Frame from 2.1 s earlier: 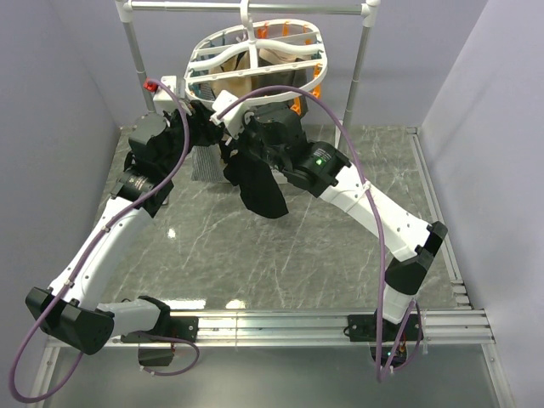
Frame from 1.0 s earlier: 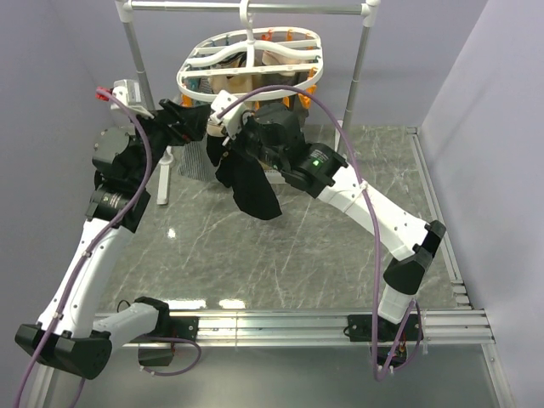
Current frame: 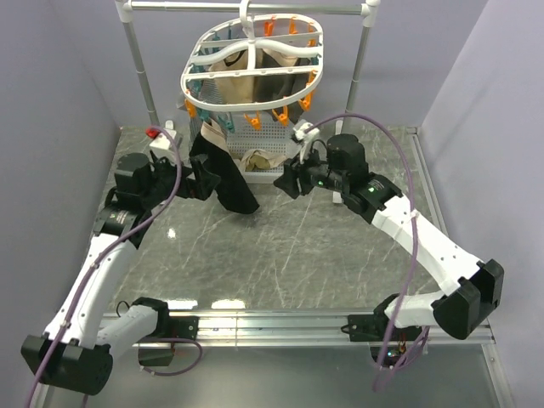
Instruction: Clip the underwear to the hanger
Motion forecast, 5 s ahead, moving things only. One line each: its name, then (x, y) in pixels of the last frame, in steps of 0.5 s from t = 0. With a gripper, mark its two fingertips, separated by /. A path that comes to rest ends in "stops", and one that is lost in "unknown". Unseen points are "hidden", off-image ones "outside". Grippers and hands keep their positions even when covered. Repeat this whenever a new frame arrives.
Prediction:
black underwear with beige waistband: (221, 170) (216, 168) (206, 168) (208, 175) (212, 183) (216, 186) (222, 185) (232, 174) (244, 173) (244, 179) (240, 176)
robot's left gripper: (193, 170)/(219, 177) (203, 179)/(229, 177) (209, 178)/(211, 177) (204, 184)/(204, 184) (215, 192)/(215, 192) (217, 189)/(217, 189) (216, 191)/(216, 191) (201, 187)/(206, 187) (208, 188)/(210, 189) (245, 190)/(245, 190) (249, 173)/(249, 173)
robot's right gripper: (273, 182)/(284, 171) (273, 180)/(283, 175) (265, 175)/(274, 171) (247, 170)/(256, 172) (231, 177)/(234, 189) (227, 183)/(229, 201) (236, 182)/(236, 182) (256, 164)/(256, 164) (271, 169)/(271, 169) (255, 196)/(255, 196) (235, 230)/(235, 230)

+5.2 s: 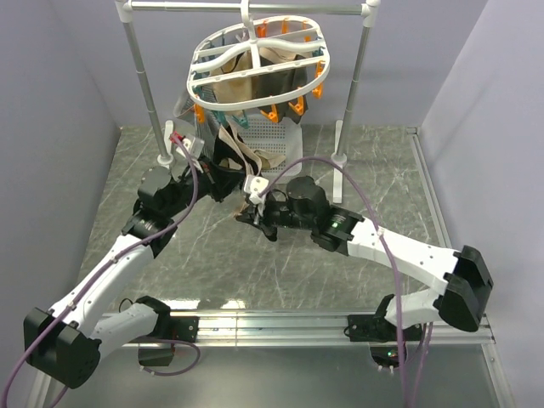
black underwear with beige waistband: (238, 174) (234, 168) (226, 170) (219, 170) (216, 166) (211, 164) (214, 166) (213, 167) (219, 169) stops
robot's left gripper: (245, 173)/(246, 173) (211, 170)/(215, 171) (206, 171)/(213, 172) (208, 171)/(215, 173) (205, 169)/(217, 180) (227, 146)/(240, 156) (235, 127)/(248, 136) (245, 123)/(251, 128) (249, 125)/(252, 128) stops
robot's right gripper: (237, 216)/(237, 216) (244, 207)/(244, 206) (243, 203)/(251, 188) (276, 181)/(285, 169) (292, 168)/(303, 155) (292, 145)/(308, 129) (285, 145)/(300, 128) (273, 147)/(288, 130) (248, 138)/(268, 123) (240, 126)/(261, 111) (235, 120)/(256, 109)

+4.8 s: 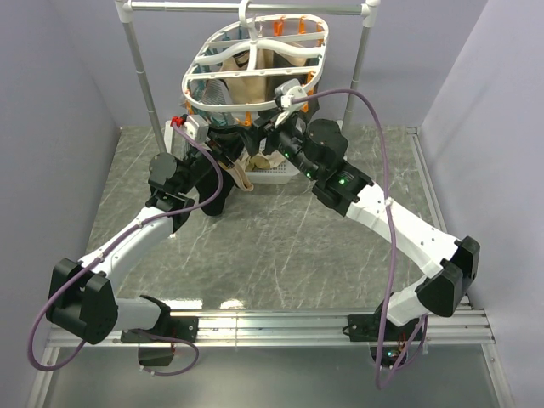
robot's left gripper: (249, 125)/(253, 129) (250, 127)/(254, 131) (239, 138)/(253, 155) (238, 175)/(241, 207) (258, 187)/(251, 216) (254, 176)/(248, 205) (252, 165)/(246, 193) (245, 160)/(240, 187) (239, 176)/(238, 182) (235, 191)/(235, 191) (238, 194)/(238, 194)
robot's right gripper: (236, 125)/(257, 111) (242, 117)/(247, 114) (244, 116)/(247, 114) stops

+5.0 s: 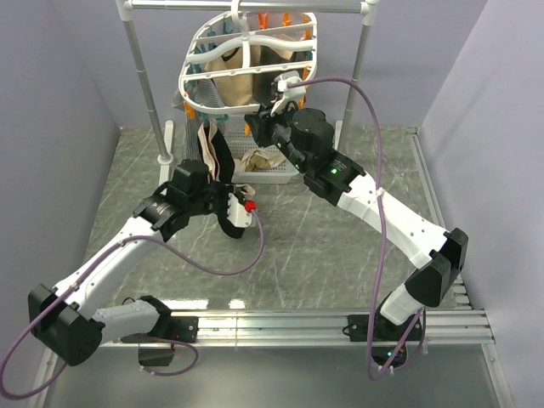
black underwear with beige waistband: (223, 178) (230, 174) (229, 166) (227, 161) (227, 161) (227, 164) (229, 167) (229, 168) (229, 167) (229, 165) (229, 162)
robot's left gripper: (239, 191)/(239, 191) (237, 166)/(237, 166) (236, 149)/(236, 149) (237, 145)/(237, 145) (238, 143)/(238, 143) (240, 140)/(240, 140) (242, 135)/(242, 135) (241, 132)/(241, 132) stops
robot's right gripper: (248, 115)/(251, 114) (246, 117)/(249, 116) (245, 119)/(248, 118) (244, 121)/(247, 120) (245, 126)/(248, 124) (246, 125)/(249, 124) (247, 125)/(251, 124) (249, 125)/(253, 123) (249, 126)/(254, 123) stops

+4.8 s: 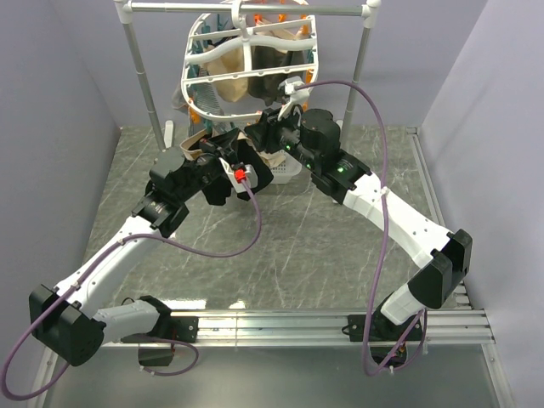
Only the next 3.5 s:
black underwear with beige waistband: (228, 163) (230, 159) (232, 157) (233, 157) (242, 158) (239, 158) (234, 158) (232, 158)
robot's left gripper: (240, 131)/(240, 131) (239, 131)/(239, 131) (239, 130)/(239, 130) (241, 131)/(241, 131) (239, 133)/(250, 160) (215, 142)/(238, 173) (167, 168)/(198, 182) (156, 188)/(189, 197)
robot's right gripper: (246, 127)/(257, 123) (245, 127)/(260, 122) (243, 121)/(263, 114) (254, 116)/(277, 109) (282, 130)/(306, 119) (323, 150)/(352, 137) (350, 185)/(381, 176) (347, 208)/(377, 199)

